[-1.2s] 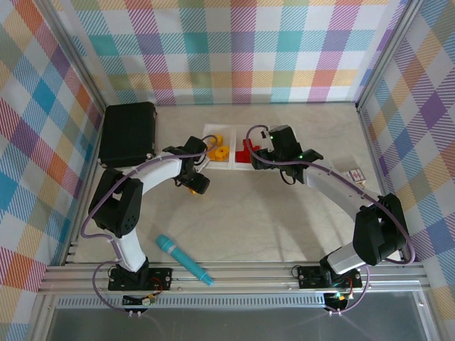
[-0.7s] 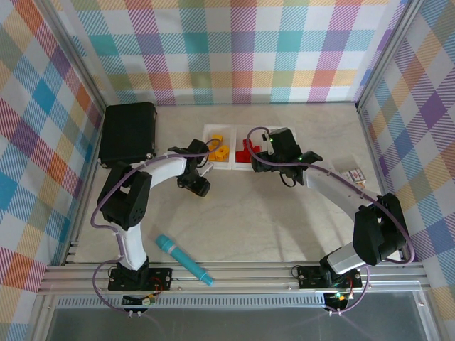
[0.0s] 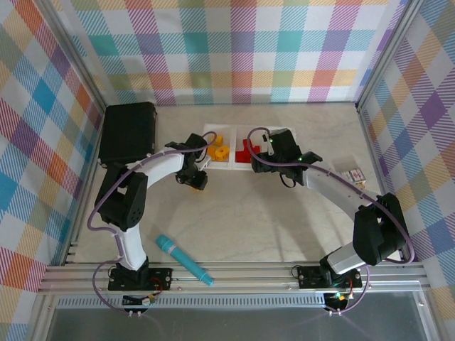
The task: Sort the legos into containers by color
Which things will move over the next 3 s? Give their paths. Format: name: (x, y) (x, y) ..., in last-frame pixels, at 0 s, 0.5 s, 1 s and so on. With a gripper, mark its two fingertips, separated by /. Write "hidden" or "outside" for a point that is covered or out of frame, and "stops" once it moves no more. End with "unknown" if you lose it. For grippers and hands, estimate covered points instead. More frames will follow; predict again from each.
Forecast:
yellow lego brick: (196, 188) hidden (220, 153) stops
robot's left gripper: (193, 183)/(200, 186) (200, 145)/(208, 147) (211, 144)/(220, 146) (207, 137)/(223, 140) (180, 130)/(207, 131) (141, 168)/(167, 161) (132, 175)/(158, 168)
robot's right gripper: (257, 161)/(275, 157) (259, 165)/(278, 162) (263, 166)/(283, 163) (264, 166)/(286, 162) (281, 160)/(306, 159) (305, 158)/(332, 161) (308, 168)/(332, 172)

